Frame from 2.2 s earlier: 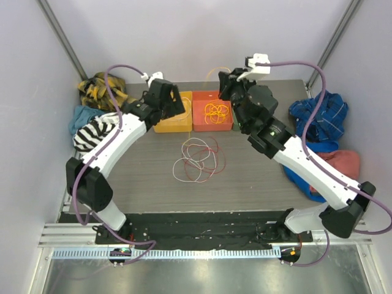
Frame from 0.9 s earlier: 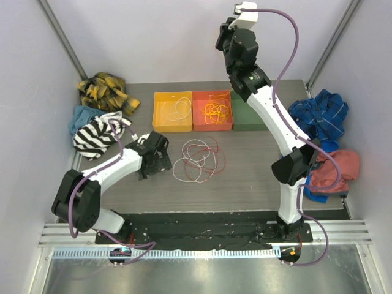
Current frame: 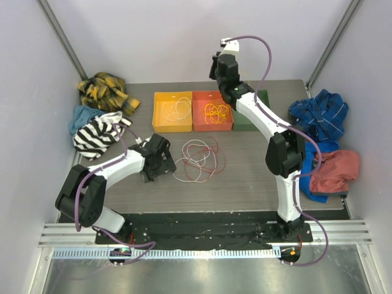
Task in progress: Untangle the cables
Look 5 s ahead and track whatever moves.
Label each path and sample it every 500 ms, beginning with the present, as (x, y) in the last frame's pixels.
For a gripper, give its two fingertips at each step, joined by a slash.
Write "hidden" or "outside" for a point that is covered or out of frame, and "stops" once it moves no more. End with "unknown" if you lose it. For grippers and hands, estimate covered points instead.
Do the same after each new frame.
yellow cable: (219, 97) (219, 102) (216, 103) stops
white cable: (195, 160) (195, 160) (195, 160) (195, 160) (195, 160) (195, 160) (195, 160) (194, 159) (194, 152) (191, 114) (196, 107)
robot's left gripper: (154, 179)/(172, 171) (157, 179)/(176, 171) (158, 180)/(176, 172) (158, 179)/(177, 172) (156, 177)/(175, 169) (164, 153)/(183, 147) (174, 146)/(187, 144) (180, 144)/(181, 144) (177, 133)/(177, 133) (158, 53)/(158, 53) (174, 55)/(174, 55)
robot's right gripper: (214, 65)/(214, 65) (203, 84)/(203, 84) (202, 91)/(202, 91) (206, 97)/(209, 97) (204, 87)/(224, 89) (222, 118)/(241, 121) (229, 134)/(248, 136) (230, 138)/(249, 139) (230, 142)/(249, 143) (227, 145)/(245, 148) (222, 146)/(239, 147)

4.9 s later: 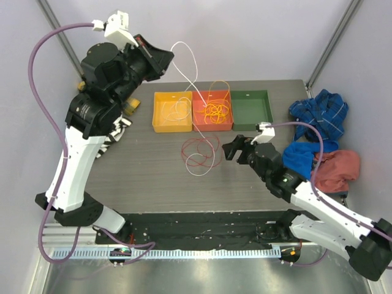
white cable: (195, 105) (205, 125) (212, 172) (214, 172) (214, 171) (213, 171) (215, 170) (217, 180) (218, 161) (223, 122) (226, 113)
robot's left gripper: (172, 53)/(173, 53) (195, 90)/(196, 90) (215, 168)/(215, 168) (217, 171)/(230, 176) (198, 176)/(216, 181) (201, 175)/(218, 179) (205, 175)/(213, 177) (217, 188)/(217, 188) (229, 175)/(230, 175) (215, 73)/(216, 73) (222, 61)/(222, 61)
robot's right gripper: (224, 146)/(241, 147) (217, 142)/(236, 142) (248, 141)/(266, 145) (250, 143)/(269, 147) (249, 146)/(267, 150) (247, 149)/(265, 152) (247, 149)/(265, 152) (247, 149)/(265, 152) (248, 149)/(266, 152) (243, 149)/(261, 152) (217, 149)/(237, 148)

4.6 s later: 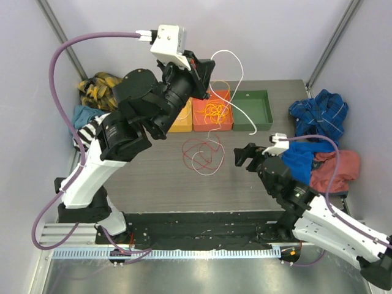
white cable: (224, 111) (227, 113) (230, 116) (223, 119) (235, 135) (229, 146) (222, 156) (215, 148) (203, 115) (197, 94) (197, 90)
robot's left gripper: (214, 61)/(215, 61) (226, 64)/(227, 64) (232, 68)/(233, 68) (215, 80)/(215, 80) (208, 113)/(208, 113) (220, 133)/(224, 134) (212, 132)/(229, 137) (188, 157)/(205, 159) (160, 174)/(175, 172) (169, 189)/(184, 187) (177, 191)/(192, 191)
robot's right gripper: (235, 149)/(254, 152) (212, 146)/(233, 145) (205, 133)/(215, 132) (225, 108)/(226, 108) (253, 80)/(253, 80) (228, 109)/(228, 109) (220, 113)/(220, 113) (210, 106)/(210, 106) (194, 57)/(194, 57) (195, 13)/(195, 13) (189, 11)/(189, 11)

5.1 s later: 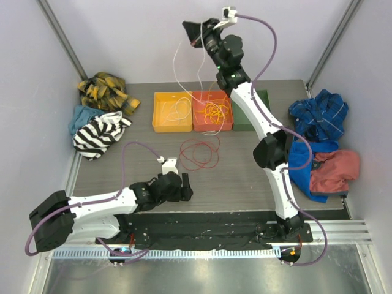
white cable: (197, 89) (180, 112) (175, 115) (176, 115) (177, 116) (177, 116) (177, 116) (177, 115) (177, 115) (177, 106) (175, 103)
robot's left gripper: (177, 191)/(192, 191) (176, 188)/(191, 188) (172, 188)/(187, 188) (166, 175)/(181, 173) (149, 143)/(169, 137) (170, 138)/(183, 133) (170, 117)/(181, 111) (168, 119)/(179, 114) (172, 119)/(172, 119) (169, 84)/(169, 84) (162, 78)/(162, 78)
robot's right gripper: (182, 24)/(182, 24) (169, 74)/(170, 74) (167, 92)/(183, 90) (188, 99)/(206, 98) (200, 88)/(219, 91) (215, 114)/(232, 117) (219, 122)/(237, 124) stops

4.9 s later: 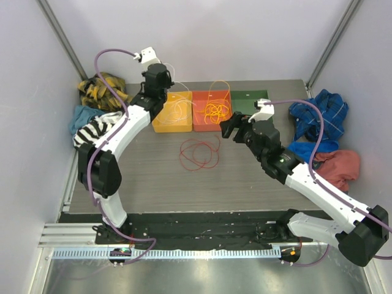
white cable: (175, 102) (174, 107) (173, 111) stops
red cable: (200, 153) (200, 153) (200, 153) (200, 153) (200, 153) (201, 154) (203, 156) (204, 159) (207, 164) stops
robot's left gripper: (163, 75)/(163, 75) (156, 88)/(156, 88) (149, 98)/(167, 93) (164, 106)/(185, 101) (176, 149)/(196, 144) (187, 153)/(203, 151) (195, 155)/(196, 155) (196, 158)/(196, 158) (197, 166)/(197, 166) (198, 168)/(198, 168) (191, 162)/(198, 162)
robot's right gripper: (222, 123)/(240, 125) (222, 124)/(240, 126) (223, 127)/(241, 128) (228, 136)/(246, 138) (233, 149)/(249, 152) (236, 148)/(253, 151) (233, 152)/(251, 155) (216, 159)/(233, 159) (212, 155)/(228, 155) (209, 158)/(221, 158) (216, 161)/(216, 161)

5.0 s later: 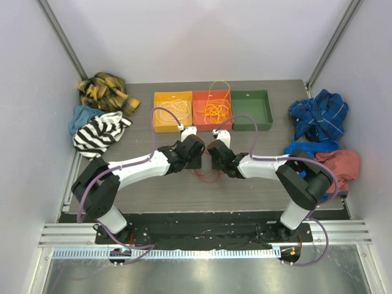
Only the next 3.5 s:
red cable: (206, 165) (211, 120) (229, 70) (247, 81) (251, 100) (250, 110) stops
robot's left gripper: (189, 162)/(199, 162) (159, 153)/(182, 150) (151, 165)/(172, 161) (146, 170)/(167, 165) (148, 176)/(168, 170) (149, 176)/(170, 171) (149, 172)/(170, 168) (152, 167)/(174, 164)
robot's right gripper: (217, 161)/(217, 161) (221, 112)/(222, 112) (250, 66)/(250, 66) (260, 75)/(260, 76) (263, 91)/(263, 91) (255, 95)/(270, 101) (234, 115)/(250, 118) (217, 155)/(234, 153)

